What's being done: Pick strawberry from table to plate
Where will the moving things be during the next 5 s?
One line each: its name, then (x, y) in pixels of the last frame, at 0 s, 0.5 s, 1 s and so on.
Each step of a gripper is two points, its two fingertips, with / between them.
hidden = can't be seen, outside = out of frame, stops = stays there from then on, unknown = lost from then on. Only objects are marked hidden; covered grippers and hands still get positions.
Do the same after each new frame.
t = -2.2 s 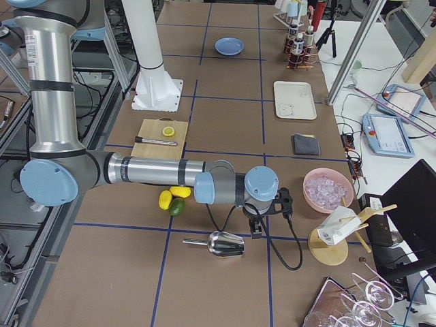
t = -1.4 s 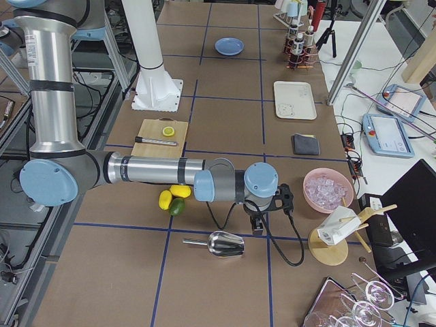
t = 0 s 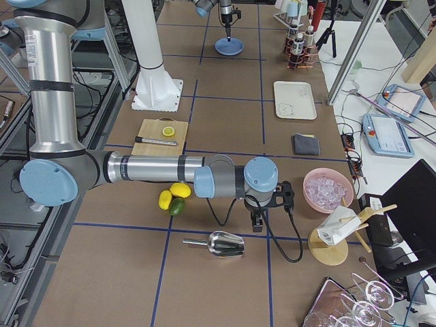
blue plate: (229, 46) (229, 46) (228, 46) (231, 44) (242, 54) (244, 72) (233, 90) (231, 96) stops
robot's left gripper: (228, 37)/(229, 41) (228, 39)/(228, 42) (227, 39)/(227, 40) (228, 35)/(228, 35) (244, 43)/(244, 43) (237, 69)/(238, 69) (226, 83)/(226, 83) (226, 82)/(228, 84) (235, 64)/(239, 69) (246, 45)/(248, 50) (252, 28)/(252, 36)
robot's right gripper: (253, 201)/(255, 225) (253, 201)/(255, 225) (254, 199)/(256, 224) (256, 191)/(259, 215) (254, 183)/(256, 206) (254, 181)/(256, 203) (257, 174)/(258, 197) (257, 173)/(258, 195) (255, 167)/(256, 188) (245, 166)/(246, 185) (235, 171)/(235, 189)

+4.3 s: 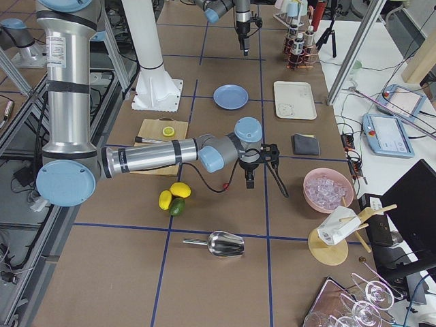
robot's left gripper: (242, 50)/(245, 56) (251, 33)/(251, 40) (255, 23)/(255, 31) (256, 22)/(255, 30) (256, 22)/(255, 30) (256, 22)/(255, 30) (256, 22)/(255, 30) (257, 21)/(256, 29) (260, 15)/(259, 24) (264, 2)/(261, 11) outside/(257, 7)
robot's right gripper: (249, 166)/(250, 186) (238, 169)/(238, 187) (231, 175)/(231, 192) (229, 178)/(229, 194) (228, 178)/(229, 191) (227, 180)/(227, 191) (226, 182)/(226, 192) (226, 184)/(226, 190) (235, 159)/(235, 164) (243, 113)/(243, 117) (237, 97)/(237, 101)

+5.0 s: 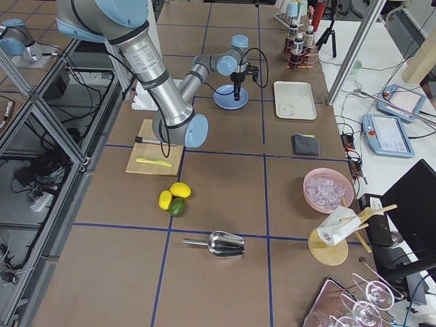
robot's left gripper: outside/(257, 7) outside/(257, 7) outside/(258, 7) outside/(258, 7) outside/(258, 7) outside/(258, 6) outside/(257, 3) outside outside stops
robot's right gripper: (237, 97)/(236, 101) (232, 95)/(231, 98) (231, 96)/(231, 100) (231, 97)/(230, 100) (231, 90)/(230, 99) (238, 77)/(237, 87) (251, 92)/(252, 105) (252, 139)/(257, 157) (239, 185)/(245, 207) (231, 209)/(237, 234) (239, 217)/(244, 241)

